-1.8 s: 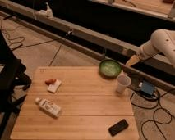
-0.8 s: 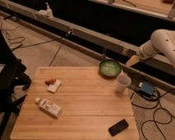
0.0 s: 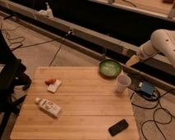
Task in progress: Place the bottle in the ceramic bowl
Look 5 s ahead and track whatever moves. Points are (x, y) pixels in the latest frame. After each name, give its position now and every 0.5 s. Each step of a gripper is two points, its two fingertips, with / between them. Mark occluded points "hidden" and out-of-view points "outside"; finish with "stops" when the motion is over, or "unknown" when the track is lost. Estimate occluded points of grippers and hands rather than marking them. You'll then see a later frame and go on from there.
robot's right gripper: (128, 65)/(139, 53) (128, 65)/(139, 54) (124, 67)/(133, 54) (110, 73)/(116, 60) (99, 84)/(101, 69) (94, 90)/(94, 73) (95, 88)/(96, 72) (83, 93)/(82, 77) (70, 95)/(68, 79) (62, 101)/(58, 85) (62, 101)/(58, 85)

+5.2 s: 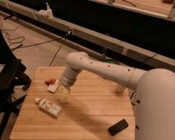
white-labelled plastic bottle: (49, 107) (49, 107) (49, 107) (49, 107) (49, 107) (46, 109) (44, 110) (45, 106) (51, 98) (65, 87) (80, 76)
robot's right gripper: (63, 101)/(59, 85) (58, 106)/(54, 90) (52, 112)/(49, 96) (52, 114)/(52, 99) (52, 117)/(55, 101) (52, 116)/(54, 106) (53, 111)/(53, 109) (53, 107)/(53, 106) (58, 99)/(58, 98) (73, 89)/(73, 88) (86, 79)/(87, 78)

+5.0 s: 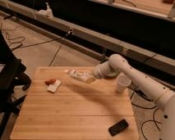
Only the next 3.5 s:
white-labelled plastic bottle: (80, 76) (83, 69) (87, 66) (103, 56) (112, 56) (112, 60) (113, 64) (112, 65)
robot's right gripper: (86, 79)/(87, 78) (90, 73)/(90, 72) (93, 70)/(93, 70) (111, 60)/(111, 59) (117, 60)/(117, 59) (115, 65)/(118, 63) (113, 70)/(121, 66) (112, 70)/(122, 66)

